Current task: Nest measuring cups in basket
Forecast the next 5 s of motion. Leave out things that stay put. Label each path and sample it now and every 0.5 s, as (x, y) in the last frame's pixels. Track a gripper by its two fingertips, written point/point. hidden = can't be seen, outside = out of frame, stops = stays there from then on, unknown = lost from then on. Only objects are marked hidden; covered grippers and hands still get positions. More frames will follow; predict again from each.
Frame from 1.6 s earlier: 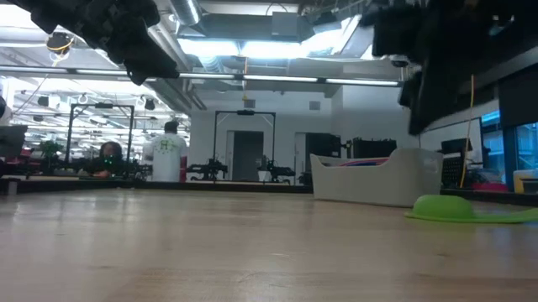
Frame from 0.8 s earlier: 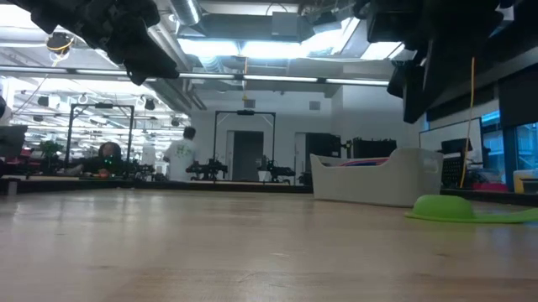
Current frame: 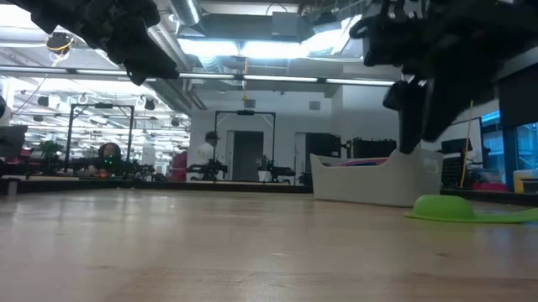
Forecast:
green measuring cup: (465, 211) (465, 211) (465, 211) (464, 211) (445, 199) (360, 140) (293, 92) hidden hidden hidden hidden
robot's left gripper: (179, 75)/(176, 67) (179, 75)/(176, 67) (179, 75)/(176, 67) (179, 75)/(176, 67) (179, 75)/(176, 67) (179, 75)/(176, 67) (179, 74)/(176, 66) (187, 45)/(181, 36) outside outside outside
robot's right gripper: (426, 141)/(405, 152) (450, 195)/(423, 194) (454, 215)/(427, 209) (452, 214)/(431, 210) (447, 213)/(427, 209) (396, 159)/(380, 159) (255, 62)/(261, 65) outside outside outside outside

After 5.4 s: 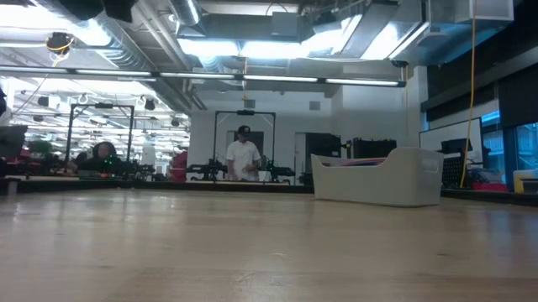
green measuring cup: hidden hidden hidden hidden hidden hidden hidden (357, 59) (359, 73) (364, 73) (367, 73)
robot's left gripper: outside outside outside outside outside outside (362, 7)/(361, 7) (358, 69)/(358, 68) (355, 79)/(355, 79) (361, 78)/(360, 77) (362, 76)/(362, 76)
robot's right gripper: outside outside outside outside outside outside (414, 11)/(400, 35) (394, 18)/(387, 35) (382, 0)/(379, 18) (360, 39)/(366, 47) (359, 55)/(357, 61)

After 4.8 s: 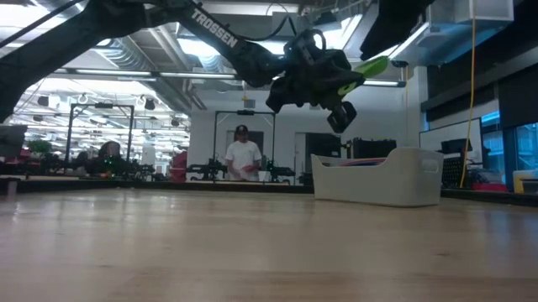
green measuring cup: (367, 72) (367, 74) (366, 78) (366, 81) (365, 83) (364, 86) (395, 71) (440, 44) (409, 78) (382, 109) (382, 130)
robot's left gripper: (362, 76)/(362, 76) (361, 78)/(361, 77) (360, 81)/(359, 80) (360, 81)/(359, 80) (361, 84)/(361, 83) (365, 90)/(364, 84) (368, 96)/(363, 82) (354, 89)/(352, 78) (295, 77)/(295, 72) (281, 78)/(280, 74) (284, 93)/(284, 89)
robot's right gripper: (362, 52)/(363, 61) (361, 66)/(356, 68) (363, 84)/(356, 85) (363, 84)/(358, 85) (362, 85)/(360, 85) (362, 85)/(361, 85) (392, 72)/(391, 72) (432, 52)/(432, 53) (411, 81)/(411, 82) (389, 114)/(390, 115) (390, 140)/(392, 141)

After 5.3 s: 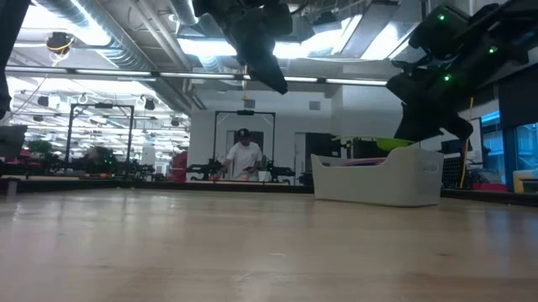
green measuring cup: (382, 143) (383, 147) (381, 157) (380, 164) stops
robot's left gripper: (285, 92)/(285, 88) (285, 92)/(285, 88) (285, 92)/(285, 88) (285, 89)/(284, 85) (256, 22)/(253, 15) (173, 5)/outside (133, 22)/(125, 14) (127, 34)/(119, 26) (131, 50)/(122, 42) (137, 66)/(128, 59) (137, 68)/(128, 61)
robot's right gripper: (393, 147)/(394, 147) (394, 151)/(395, 152) (392, 155)/(396, 157) (384, 142)/(390, 145) (378, 69)/(382, 74) (397, 23)/(400, 29) (400, 21)/(403, 27) (400, 21)/(403, 27) (401, 22)/(403, 27) (401, 21)/(403, 27) (415, 4)/(414, 12)

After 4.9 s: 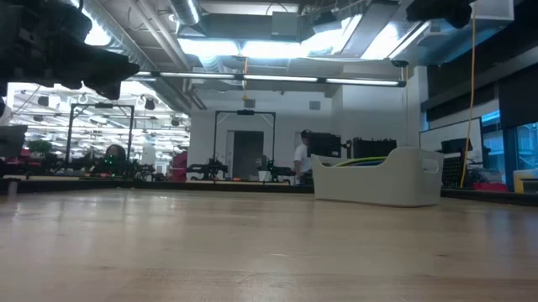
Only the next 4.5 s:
robot's right gripper: (406, 15)/(406, 22) (434, 13)/(431, 20) (445, 25)/(441, 31) (440, 32)/(436, 37) (428, 53)/(424, 57) (425, 65)/(421, 69) (419, 81)/(416, 84) stops

